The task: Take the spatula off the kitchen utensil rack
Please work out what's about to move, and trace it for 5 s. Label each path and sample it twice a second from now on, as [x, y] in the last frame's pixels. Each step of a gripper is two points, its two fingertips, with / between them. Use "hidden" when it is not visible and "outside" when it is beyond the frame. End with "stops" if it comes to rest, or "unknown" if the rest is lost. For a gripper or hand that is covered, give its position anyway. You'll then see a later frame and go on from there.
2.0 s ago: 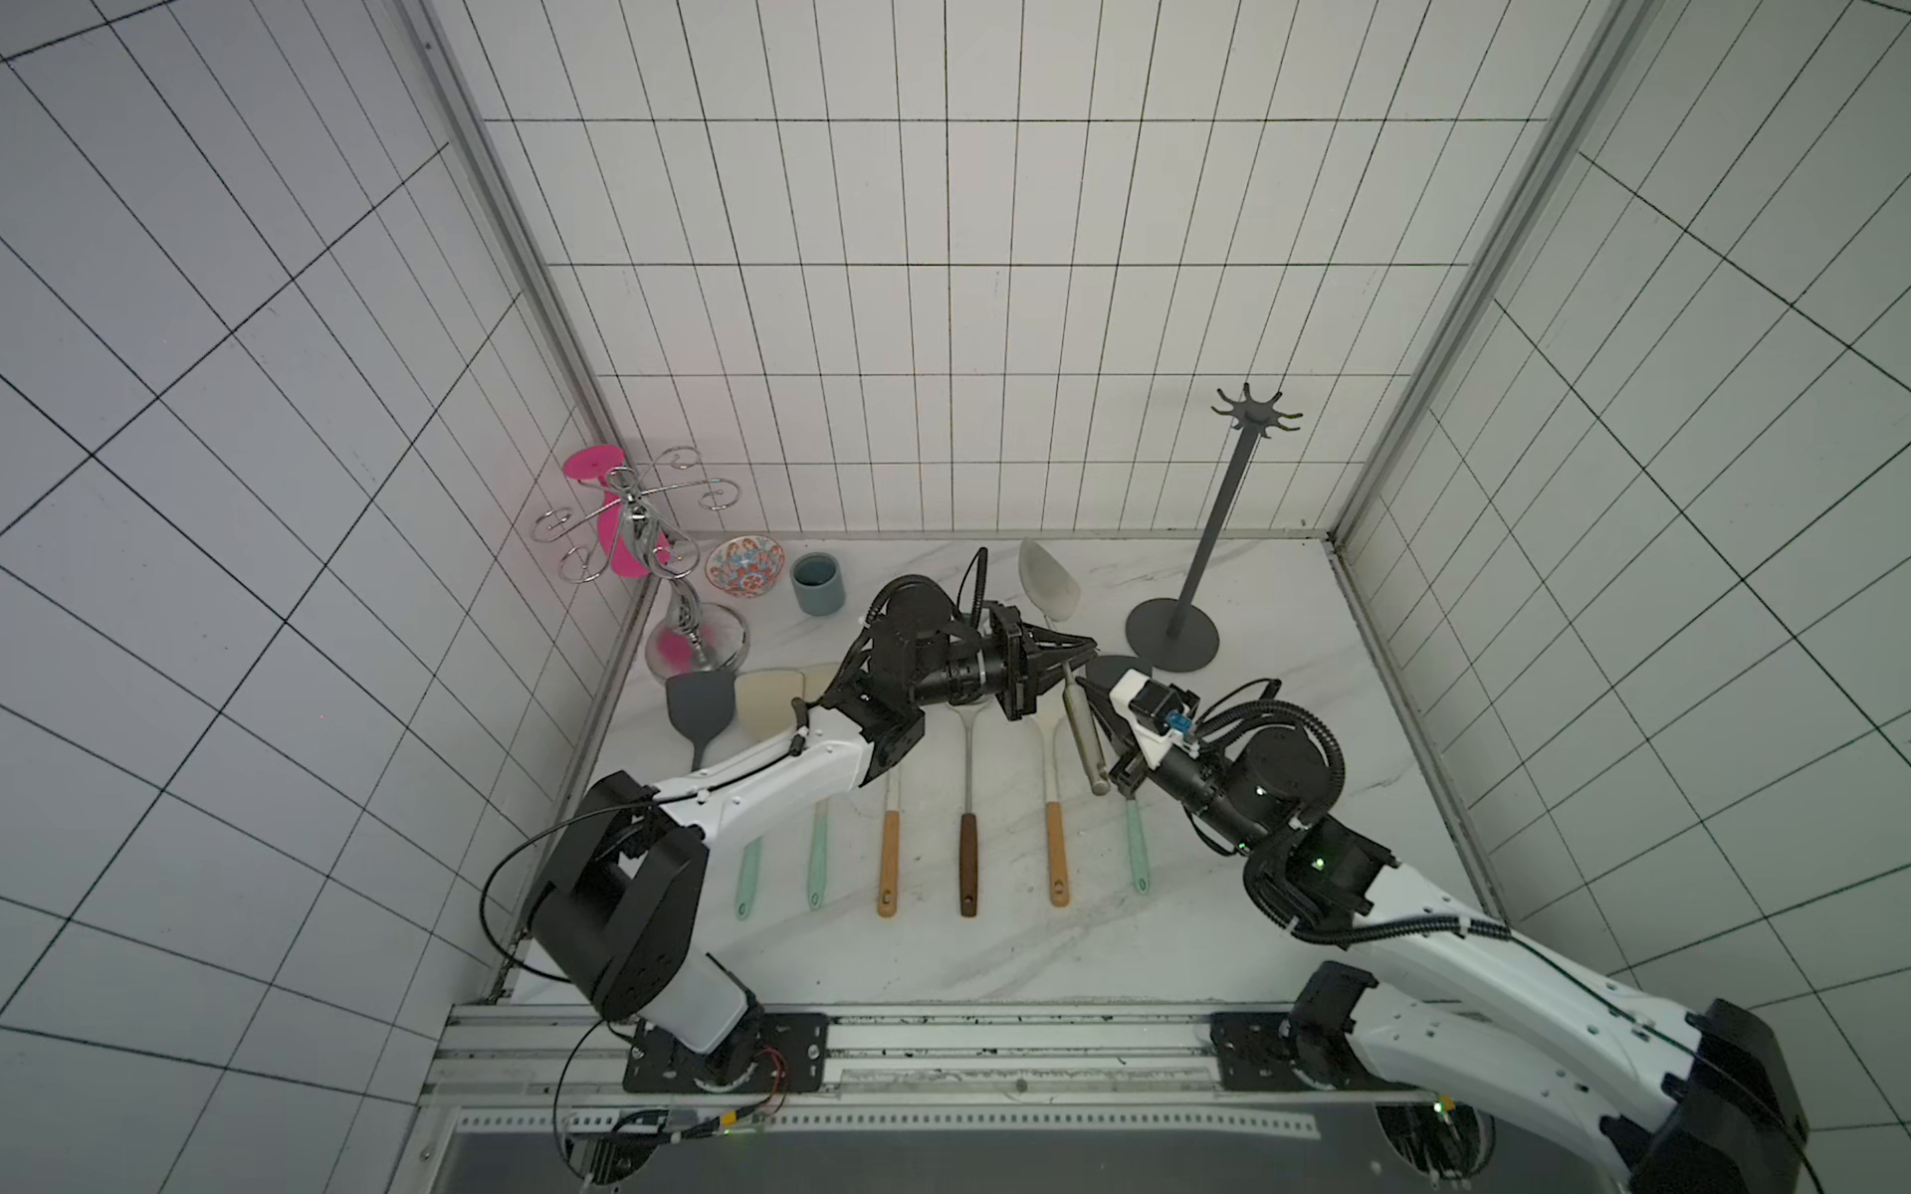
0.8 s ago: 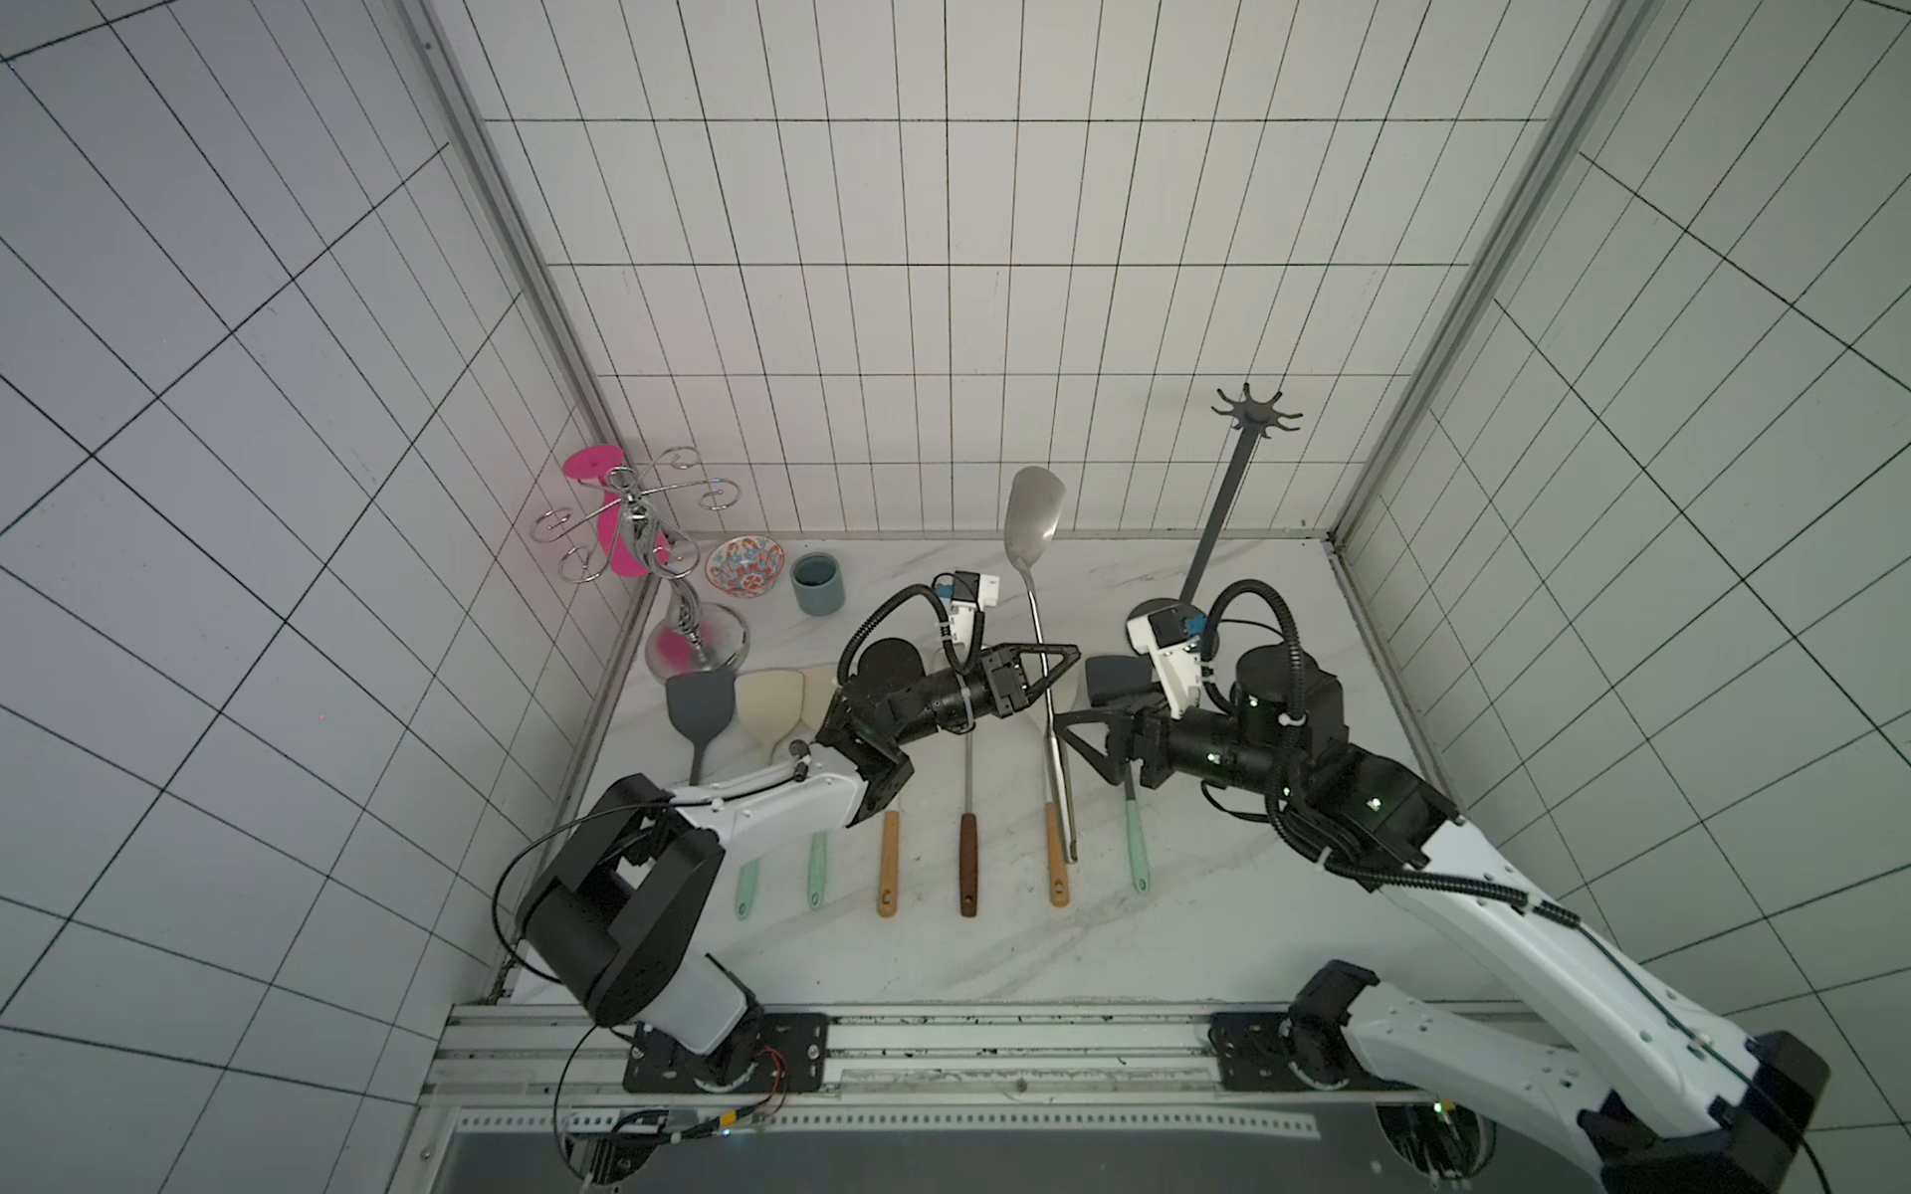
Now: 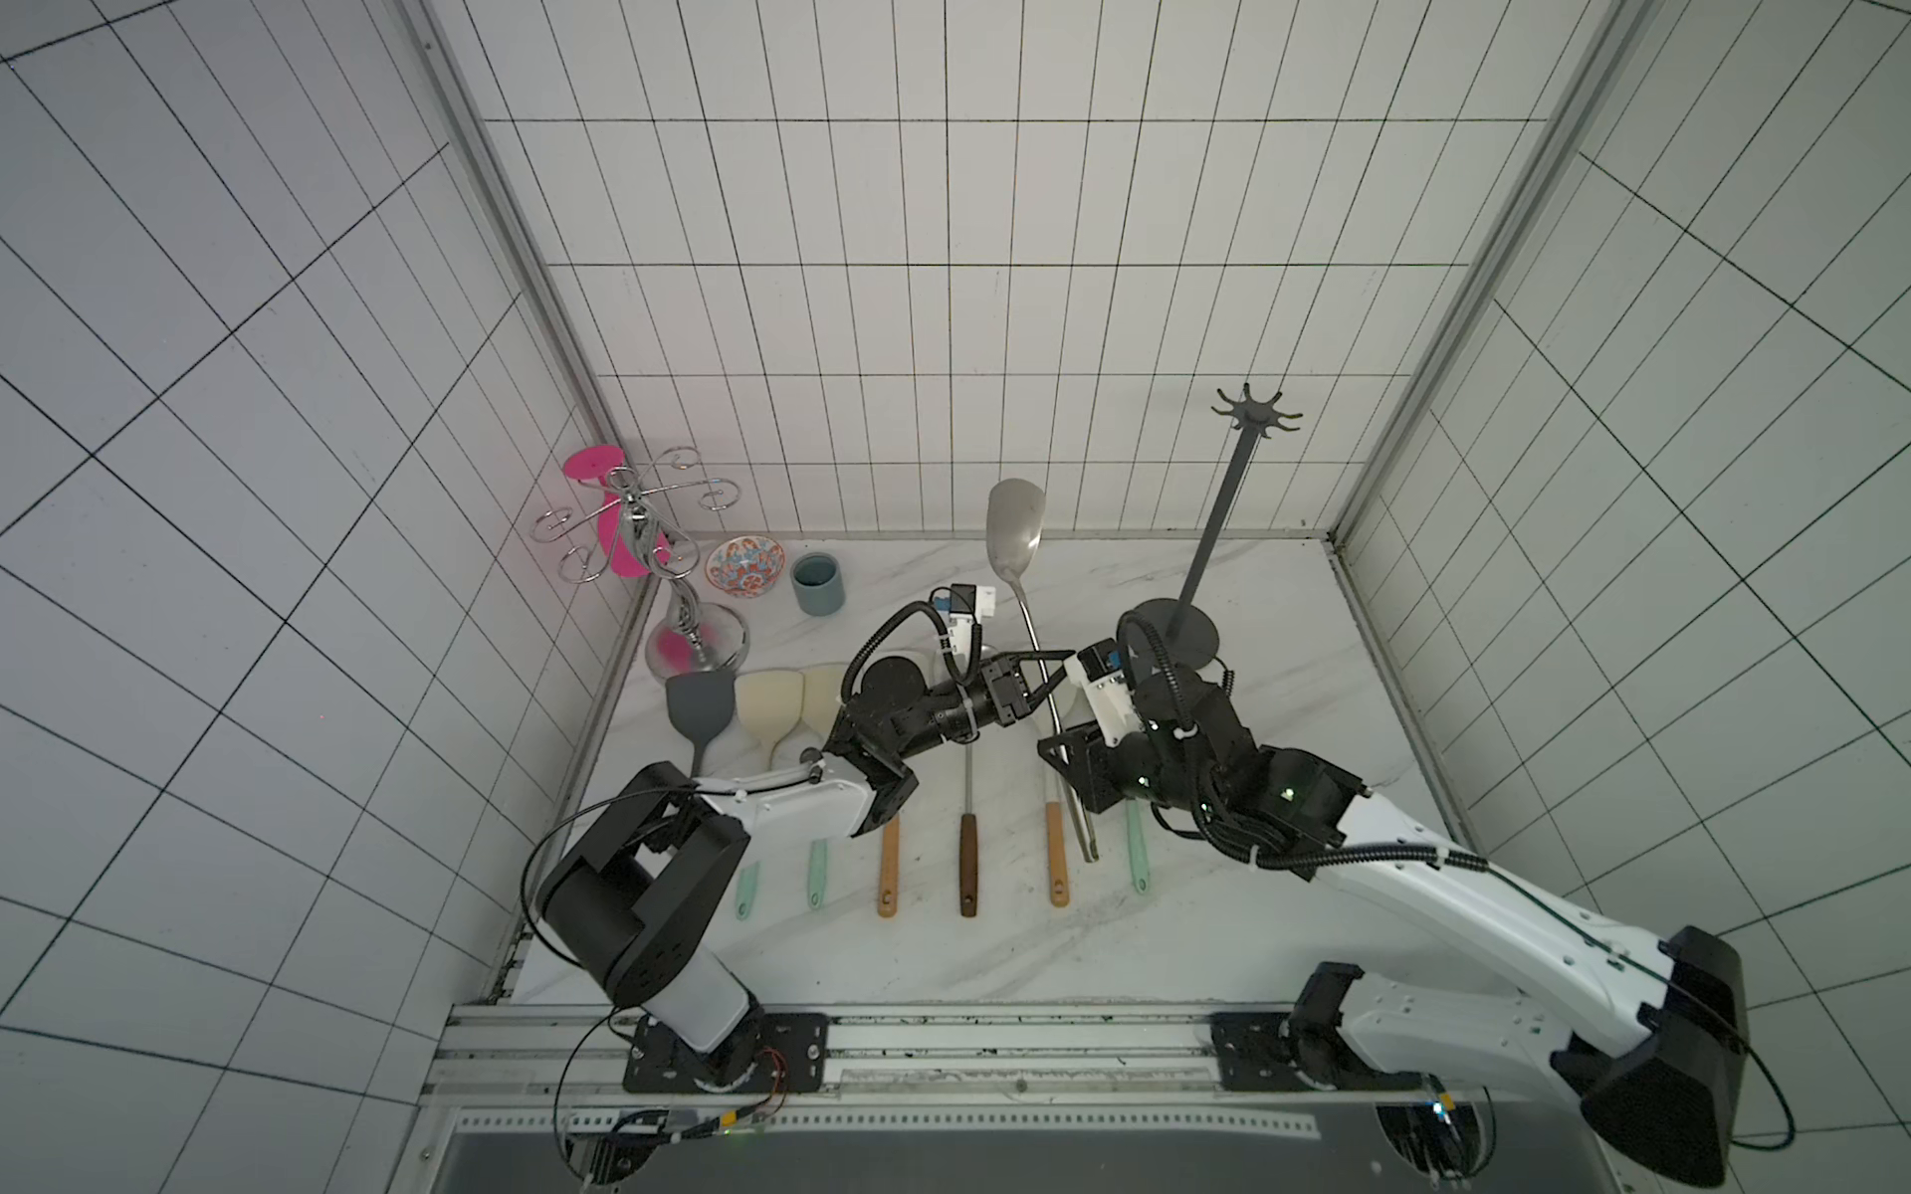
steel spatula: [1039, 657] [1050, 670] [1106, 679] [1203, 698] [1230, 743] [1228, 760] [1225, 772] [1229, 781] stops
robot's left gripper: [1075, 658]/[1077, 658] [1065, 665]/[1085, 663] [1046, 665]/[1077, 662] [990, 680]/[1032, 687] [906, 723]/[961, 735] [878, 705]/[934, 716] stops
robot's right gripper: [1040, 749]/[1053, 743] [1063, 747]/[1079, 740] [1120, 731]/[1138, 725] [1215, 748]/[1234, 747] [1235, 785]/[1254, 787] [1229, 795]/[1249, 796] [1223, 807]/[1242, 808] [1223, 824]/[1243, 827] [1217, 840]/[1236, 843] [1201, 840]/[1257, 848] [1202, 783]/[1256, 796]

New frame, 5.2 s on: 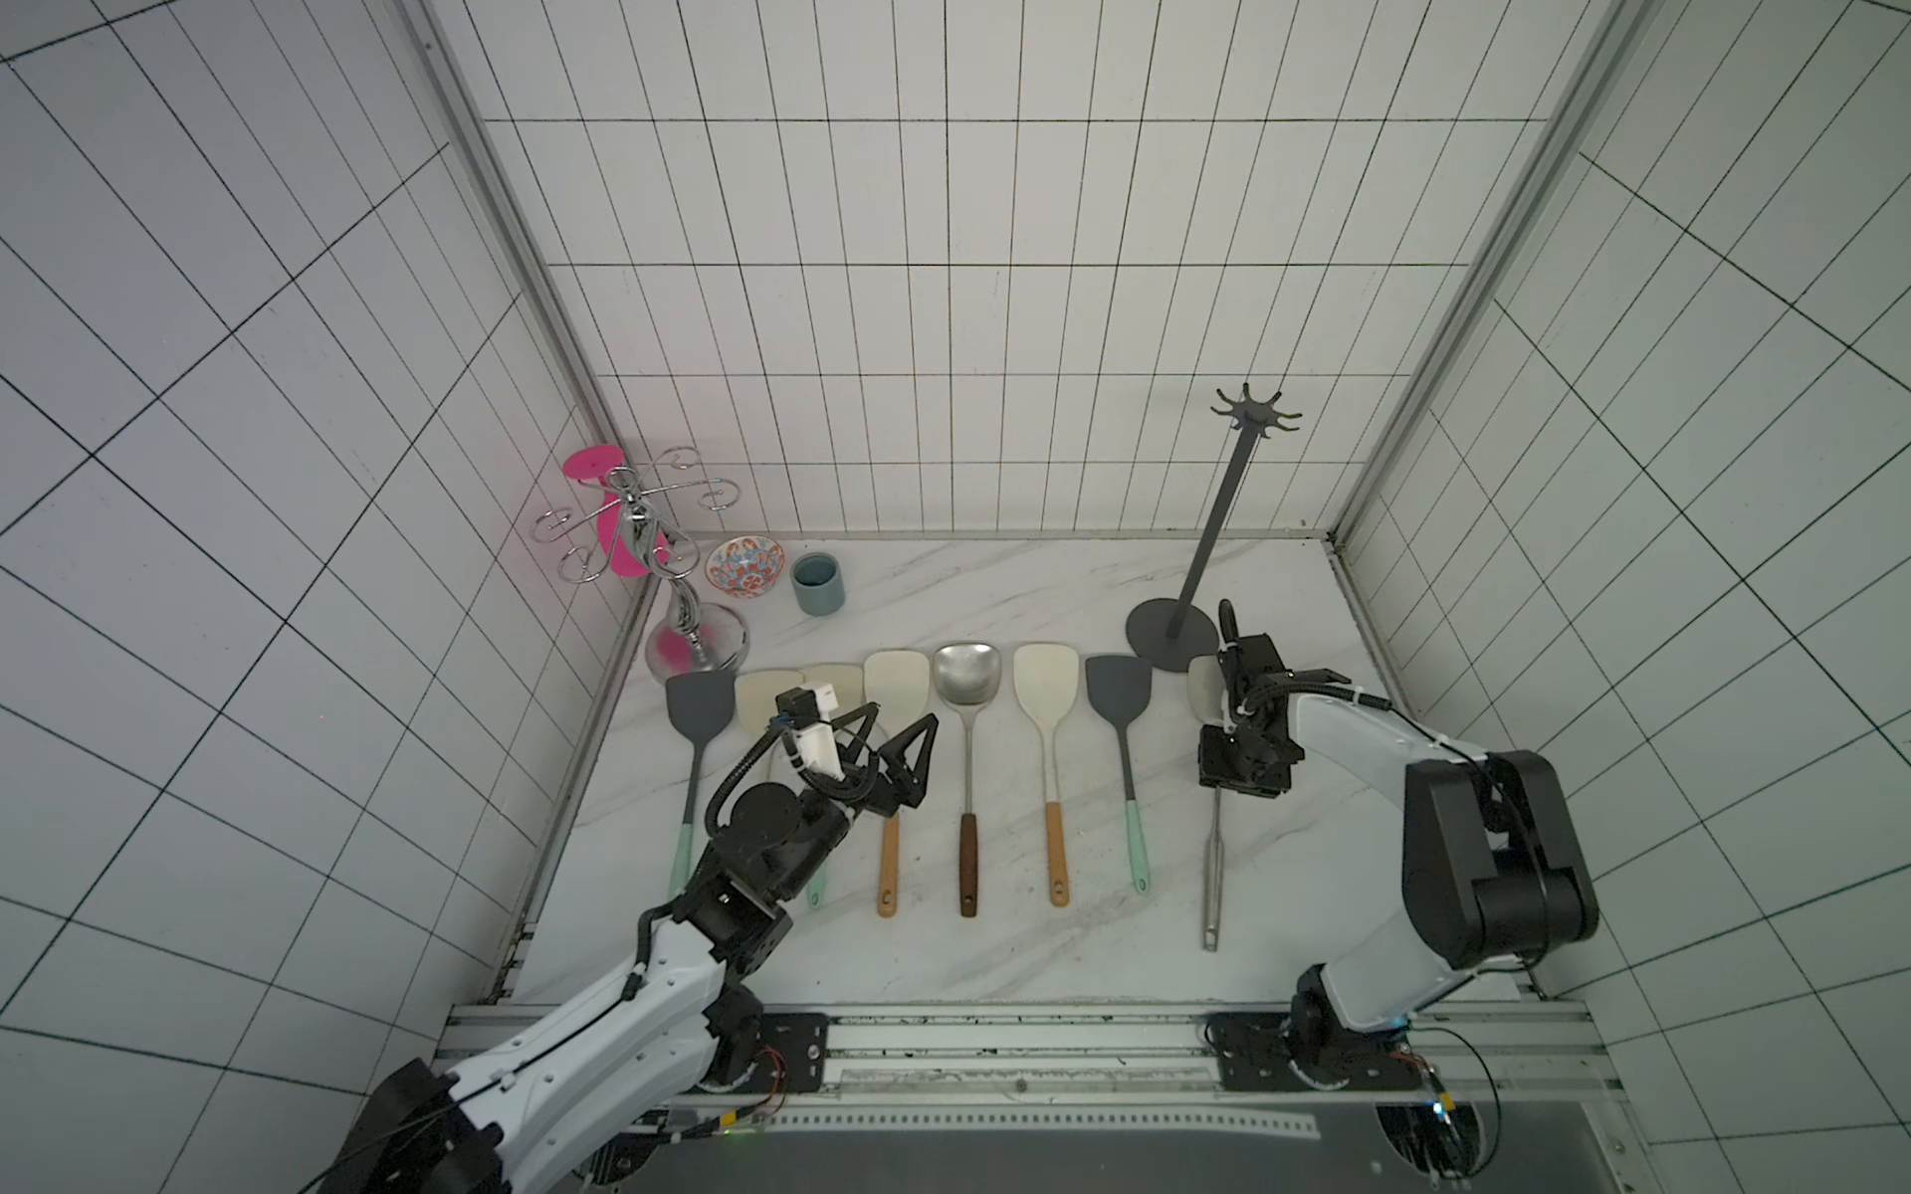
robot's left gripper: [875, 707]/[933, 718] [874, 707]/[932, 718] [875, 707]/[933, 718] [875, 708]/[933, 719] [878, 712]/[936, 722] [873, 720]/[936, 731] [825, 737]/[893, 741] [795, 718]/[872, 721] [722, 701]/[802, 689] [726, 712]/[801, 705] [728, 694]/[801, 686]
robot's right gripper: [1204, 782]/[1241, 789] [1218, 769]/[1224, 769] [1217, 765]/[1223, 765] [1211, 766]/[1217, 766] [1193, 755]/[1230, 756] [1174, 712]/[1248, 718] [1141, 713]/[1210, 706] [1182, 693]/[1258, 675] [1256, 663]/[1341, 678] [1266, 687]/[1347, 711] [1248, 701]/[1325, 720]

